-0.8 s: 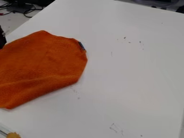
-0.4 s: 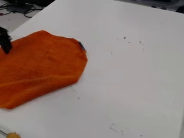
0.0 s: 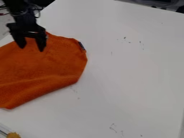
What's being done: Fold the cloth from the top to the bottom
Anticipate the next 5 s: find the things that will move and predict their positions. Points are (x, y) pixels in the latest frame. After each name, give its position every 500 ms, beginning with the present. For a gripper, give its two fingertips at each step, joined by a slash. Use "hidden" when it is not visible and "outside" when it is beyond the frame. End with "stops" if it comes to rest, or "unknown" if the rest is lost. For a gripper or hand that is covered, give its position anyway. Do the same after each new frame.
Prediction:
orange cloth: (36, 66) (36, 66) (36, 66) (36, 66) (36, 66) (36, 66) (34, 67) (33, 68) (22, 68) (11, 72) (6, 74)
black robot gripper: (22, 48)/(41, 52) (40, 47)/(58, 51) (57, 47)/(75, 51) (73, 47)/(90, 51) (81, 54)/(97, 58) (80, 51)/(92, 55) (75, 44)/(84, 46) (71, 36)/(76, 37) (24, 30)/(28, 30) outside outside

